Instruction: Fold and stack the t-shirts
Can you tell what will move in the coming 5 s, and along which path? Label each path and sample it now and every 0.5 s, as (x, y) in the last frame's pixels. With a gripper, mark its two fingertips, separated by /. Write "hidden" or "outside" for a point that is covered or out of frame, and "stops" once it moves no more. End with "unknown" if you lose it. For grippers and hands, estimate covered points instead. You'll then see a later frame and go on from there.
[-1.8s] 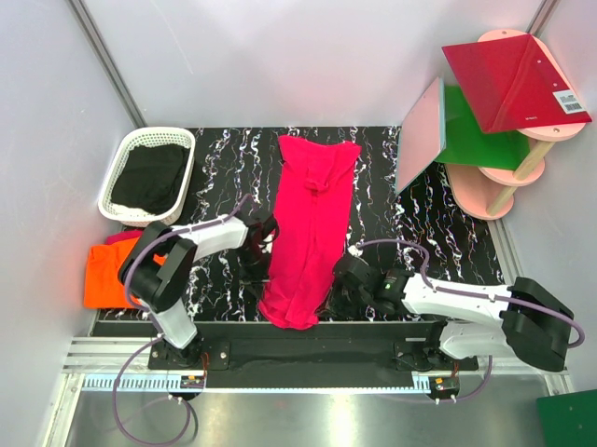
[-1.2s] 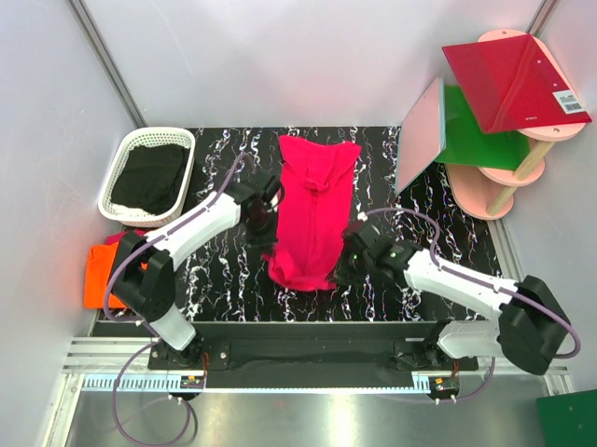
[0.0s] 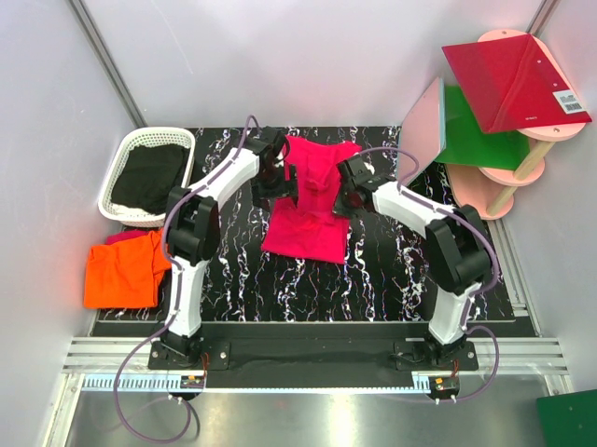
robot's left gripper: (270, 210)/(296, 205) (252, 217)/(281, 212) (268, 200)/(295, 193) (301, 186)/(319, 174) (305, 166)/(322, 150) (306, 169)/(320, 156) (313, 172)/(313, 172) (306, 162)/(306, 162) (286, 154)/(302, 139) (251, 191)/(272, 177) (260, 242)/(279, 228)
robot's right gripper: (336, 215)/(336, 215) (331, 192)/(356, 199) (331, 210)/(331, 210) (335, 208)/(335, 208) (341, 215)/(341, 215) (344, 217)/(344, 217) (348, 217)/(348, 217) (350, 220)/(350, 220) (350, 221)/(350, 221) (340, 237)/(364, 247) (326, 244)/(343, 261)

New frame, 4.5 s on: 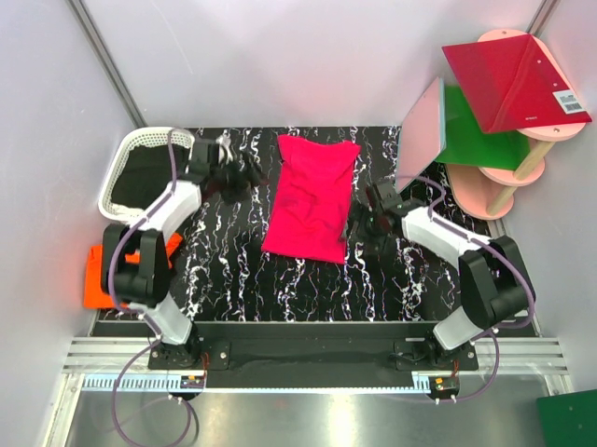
pink-red t-shirt: (312, 200) (312, 198) (310, 200) (299, 215) (300, 196) (301, 189) (298, 176) (295, 171) stops
robot's left gripper: (250, 196)/(271, 183) (262, 242)/(280, 227) (279, 243)/(279, 243) (273, 264)/(273, 264) (286, 210)/(286, 210) (277, 180)/(277, 180) (277, 173)/(277, 173) (263, 165)/(273, 143) (266, 156)/(284, 139) (255, 212)/(276, 195) (263, 198)/(283, 181)
robot's right gripper: (340, 240)/(364, 251) (325, 243)/(342, 260) (329, 251)/(329, 251) (337, 257)/(337, 257) (324, 200)/(324, 200) (331, 174)/(331, 174) (320, 161)/(320, 161) (311, 134)/(327, 145) (324, 142)/(345, 152) (333, 175)/(354, 185) (333, 169)/(355, 179)

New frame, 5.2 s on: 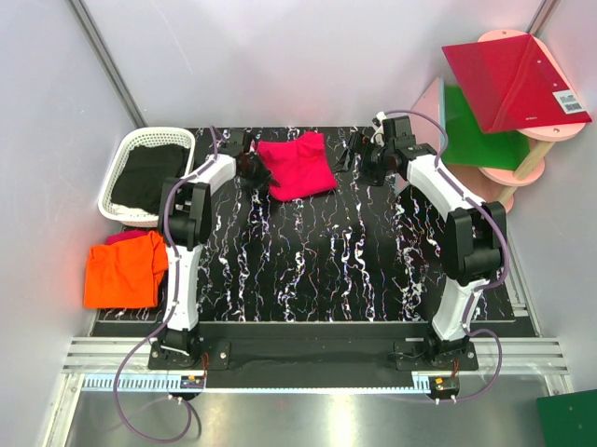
pink-red t-shirt: (296, 168) (292, 204) (291, 220) (291, 220) (291, 220) (288, 217) (282, 211) (284, 203) stops
robot's left gripper: (277, 188)/(279, 186) (271, 225)/(271, 225) (240, 244)/(266, 230) (248, 220)/(272, 207) (257, 198)/(270, 190) (263, 198)/(263, 198) (253, 185)/(253, 185) (237, 191)/(258, 175) (260, 164)/(260, 164) (275, 193)/(275, 193) (254, 187)/(254, 187)
robot's right gripper: (334, 171)/(356, 181) (333, 174)/(354, 185) (330, 181)/(349, 193) (313, 202)/(330, 213) (308, 183)/(321, 192) (313, 193)/(313, 193) (317, 179)/(317, 179) (313, 161)/(333, 171) (313, 149)/(313, 149) (303, 191)/(303, 191) (303, 184)/(303, 184)

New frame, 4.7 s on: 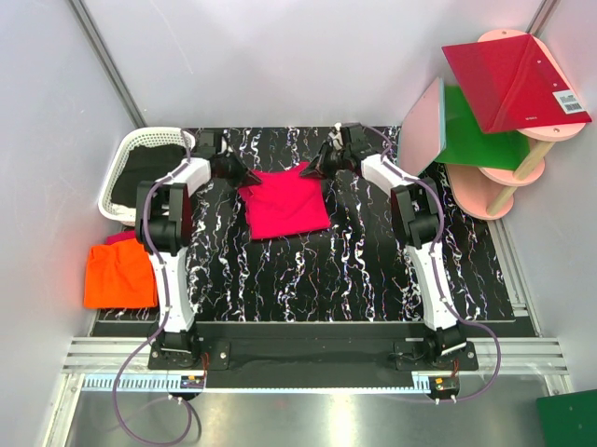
pink-red t-shirt: (285, 201) (285, 201) (285, 201) (285, 201) (287, 202) (291, 206) (252, 261) (204, 266) (184, 259) (166, 244) (151, 259)
robot's left gripper: (261, 181)/(261, 181) (251, 186)/(251, 186) (229, 175)/(249, 157) (230, 243)/(254, 226) (253, 226)/(276, 210) (271, 220)/(272, 220) (224, 280)/(225, 279) (175, 267)/(176, 267) (159, 258)/(161, 258) (151, 238)/(153, 238) (128, 254)/(129, 254)
robot's right gripper: (301, 176)/(301, 176) (304, 185)/(304, 185) (309, 177)/(319, 182) (332, 183)/(358, 186) (336, 200)/(362, 203) (337, 205)/(363, 209) (334, 206)/(359, 211) (329, 211)/(353, 217) (326, 209)/(349, 214) stops

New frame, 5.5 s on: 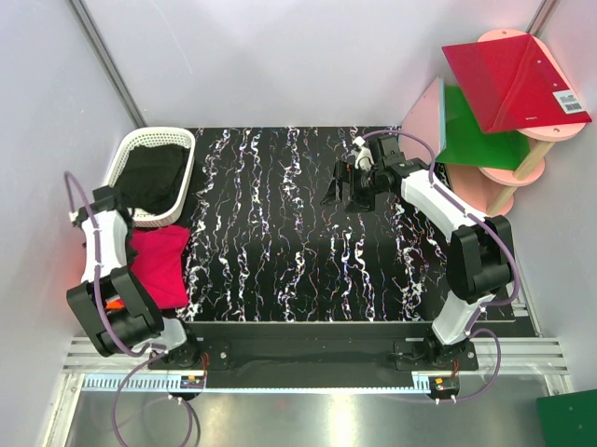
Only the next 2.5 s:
pink-red t-shirt: (145, 267) (133, 273) stops
robot's left gripper: (114, 280)/(115, 280) (96, 279)/(97, 278) (81, 280)/(107, 254) (141, 246)/(141, 246) (133, 257)/(133, 257) (125, 264)/(125, 264)
robot's right gripper: (322, 205)/(344, 211) (322, 205)/(344, 211) (322, 212)/(344, 218) (323, 215)/(345, 221) stops

